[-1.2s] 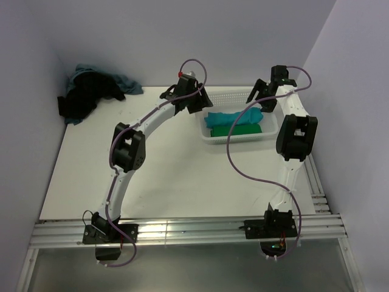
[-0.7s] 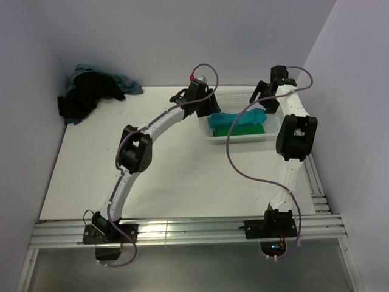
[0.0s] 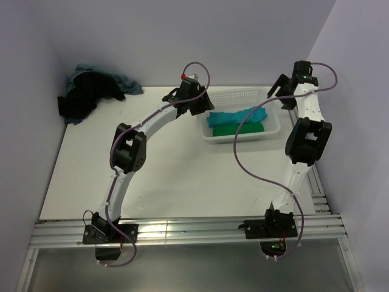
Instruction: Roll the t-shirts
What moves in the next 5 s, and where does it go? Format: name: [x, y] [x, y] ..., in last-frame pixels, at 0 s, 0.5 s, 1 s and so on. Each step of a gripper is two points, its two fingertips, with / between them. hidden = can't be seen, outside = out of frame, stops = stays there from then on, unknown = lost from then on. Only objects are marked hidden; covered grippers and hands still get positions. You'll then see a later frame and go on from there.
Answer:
white plastic basket: [238, 116] [227, 117] [226, 117] [229, 117] [229, 117] [230, 115] [236, 108] [250, 102] stops
rolled teal t-shirt: [237, 117] [225, 119] [224, 119] [226, 119] [226, 119] [227, 117] [235, 110] [249, 103] stops
rolled green t-shirt: [238, 129] [226, 130] [224, 131] [227, 131] [227, 131] [227, 129] [234, 121] [249, 113] [252, 113] stops
robot's left gripper: [203, 112]/[212, 109] [202, 103]/[212, 99] [185, 109]/[198, 102] [170, 117]/[184, 111] [177, 124]/[189, 118] [187, 128]/[194, 125] [201, 118]/[203, 116] [220, 113]/[226, 108] [207, 104]/[218, 95] [181, 106]/[195, 100] [151, 125]/[166, 119]
robot's right gripper: [269, 98]/[282, 108] [278, 97]/[289, 106] [252, 108]/[262, 114] [255, 118]/[265, 124] [258, 120]/[269, 125] [260, 131]/[269, 136] [271, 124]/[272, 125] [287, 114]/[291, 120] [292, 96]/[302, 109] [272, 109]/[282, 122] [257, 112]/[270, 122]

